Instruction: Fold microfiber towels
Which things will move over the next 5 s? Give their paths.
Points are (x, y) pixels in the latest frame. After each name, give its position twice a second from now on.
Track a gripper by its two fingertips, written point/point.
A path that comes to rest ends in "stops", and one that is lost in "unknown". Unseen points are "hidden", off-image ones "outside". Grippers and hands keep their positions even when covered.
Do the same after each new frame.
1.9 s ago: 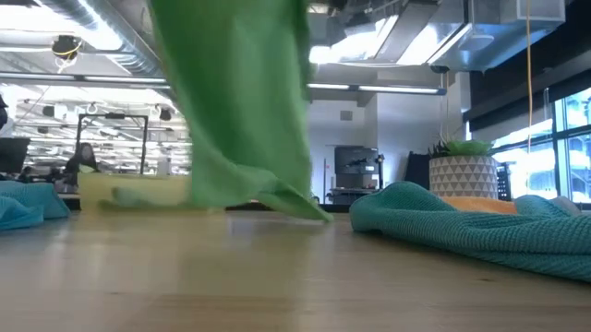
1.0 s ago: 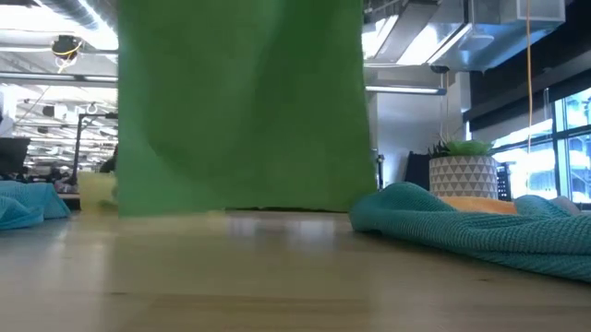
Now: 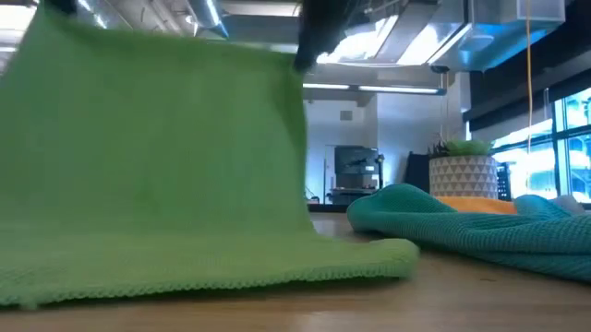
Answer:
green microfiber towel: (162, 177) (185, 200) (202, 195) (208, 183) (202, 171) (191, 177) (187, 197) (183, 217) (180, 229) stops
teal microfiber towel: (485, 231) (485, 231) (485, 231) (485, 231) (485, 231) (485, 231) (487, 231) (488, 231) (504, 229) (540, 224) (522, 221)
orange microfiber towel: (478, 207) (478, 207) (478, 207) (478, 207) (478, 207) (478, 207) (478, 207) (478, 207) (494, 205) (534, 199) (525, 206)
robot's left gripper: (71, 21)/(71, 21) (91, 92)/(91, 92) (134, 102)/(134, 102) (113, 100)/(113, 100) (79, 69)/(79, 69) outside outside outside outside outside (21, 99)/(26, 91)
robot's right gripper: (297, 73)/(297, 74) (294, 119)/(294, 120) (304, 128)/(304, 128) (311, 98)/(311, 99) (351, 121)/(351, 122) (387, 144)/(386, 146) (397, 176)/(393, 181) (430, 188)/(415, 205) (399, 206)/(395, 215) (521, 236)/(511, 231) (408, 145)/(408, 155)

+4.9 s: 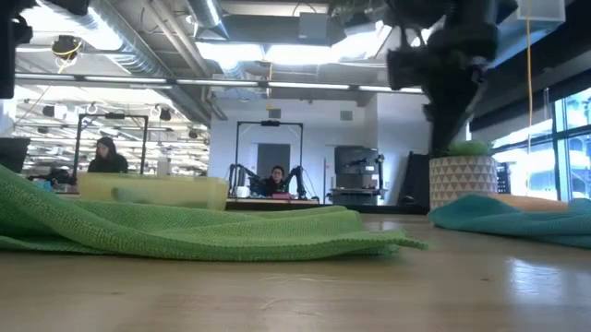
robot's left gripper: (4, 96)/(0, 87) (65, 114)/(87, 97) (36, 141)/(59, 126) (21, 168)/(45, 156) (20, 167)/(45, 153) (26, 164)/(50, 150) (21, 184)/(46, 172) (58, 198)/(81, 186) (54, 202)/(76, 191) (46, 208)/(69, 198) (48, 220)/(72, 210)
robot's right gripper: (431, 152)/(431, 158) (378, 165)/(384, 184) (343, 166)/(352, 185) (325, 183)/(335, 205) (340, 199)/(352, 219) (327, 196)/(338, 215) (328, 196)/(332, 204) (329, 197)/(331, 201) stops

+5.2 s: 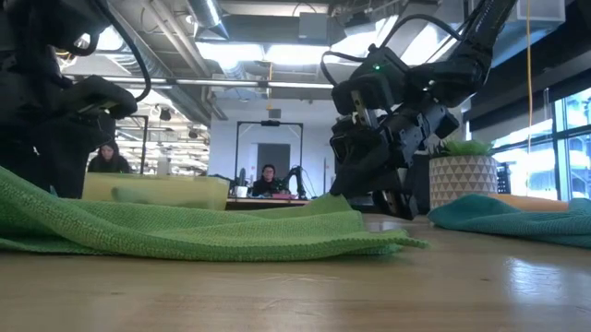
green microfiber towel: (180, 229) (180, 229) (183, 228) (187, 224) (199, 208) (217, 194) (233, 183) (250, 166) (256, 154) (260, 149) (302, 169)
robot's left gripper: (48, 219)/(72, 209) (64, 208)/(86, 197) (77, 194)/(87, 189) (79, 183)/(79, 182) (72, 139)/(72, 139) (96, 140)/(96, 140) (113, 131)/(113, 131) (142, 100)/(142, 100) (150, 92)/(150, 92) (154, 88)/(154, 88) (151, 24)/(151, 24)
robot's right gripper: (331, 195)/(333, 199) (331, 195)/(333, 199) (325, 188)/(325, 189) (332, 174)/(332, 174) (343, 141)/(343, 141) (373, 146)/(373, 146) (361, 115)/(361, 115) (357, 88)/(357, 88) (360, 84)/(360, 84) (367, 82)/(367, 82) (374, 14)/(374, 14)

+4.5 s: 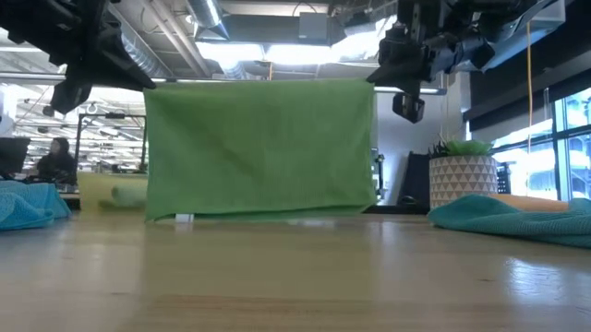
green microfiber towel: (260, 149) (302, 169) (344, 189) (366, 213) (356, 222) (356, 222) (356, 222) (346, 223) (277, 229) (203, 242) (189, 247)
robot's left gripper: (154, 88)/(154, 88) (151, 24)/(151, 24) outside (132, 121)/(132, 120) (133, 122)/(133, 122) (206, 84)/(206, 84) (277, 133)/(277, 133) (248, 233)/(248, 233) (172, 250)/(172, 250) (140, 240)/(140, 240) (305, 124)/(305, 124)
robot's right gripper: (367, 82)/(367, 82) (374, 14)/(374, 14) outside (408, 154)/(408, 154) (421, 186)/(431, 196) (399, 108)/(404, 120) (413, 55)/(415, 69) (448, 37)/(448, 38) (454, 48)/(454, 50) (460, 81)/(459, 83) (508, 71)/(507, 75)

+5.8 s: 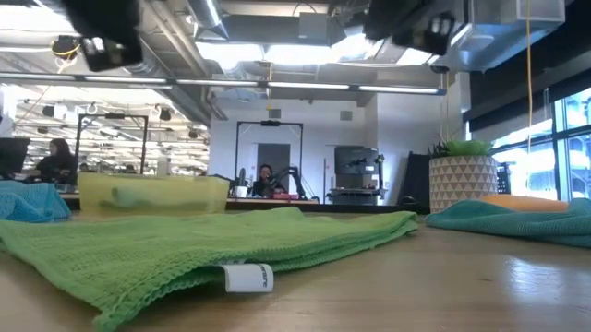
green microfiber towel: (189, 247) (189, 247) (189, 247) (189, 248) (191, 253) (203, 259) (231, 235) (255, 178) (238, 153) (230, 157) (212, 144)
robot's left gripper: (132, 43)/(132, 43) (31, 2)/(31, 1) outside outside outside outside outside outside outside outside outside
robot's right gripper: (366, 46)/(367, 49) (257, 100)/(264, 112) (131, 149)/(186, 195) (46, 294)/(129, 277) outside outside (337, 312)/(336, 311) (276, 100)/(276, 101) (250, 27)/(250, 28) (244, 41)/(244, 41) outside

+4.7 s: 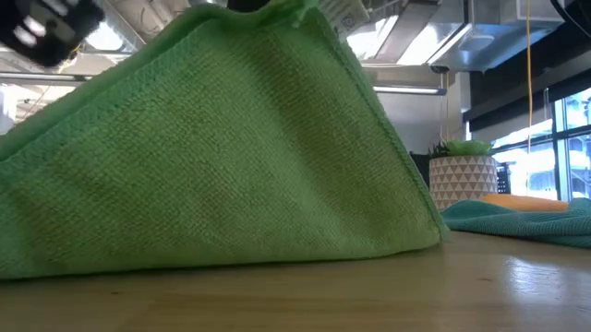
green microfiber towel: (226, 159) (203, 134) (212, 136) (259, 125) (332, 118) (388, 143) (410, 150) (422, 184) (431, 210) (432, 215) (426, 217)
robot's left gripper: outside outside outside (10, 80)/(8, 79) (111, 23)/(110, 23) (175, 50)/(175, 49) (207, 51)/(207, 51) (269, 79)/(269, 79) (272, 141)/(272, 141) (279, 163)/(279, 162) (247, 172)/(247, 163)
robot's right gripper: (238, 45)/(239, 46) outside outside outside outside (454, 3)/(454, 4) outside (528, 112)/(527, 112) (481, 170)/(479, 171) (448, 199)/(447, 198) (459, 182)/(451, 181)

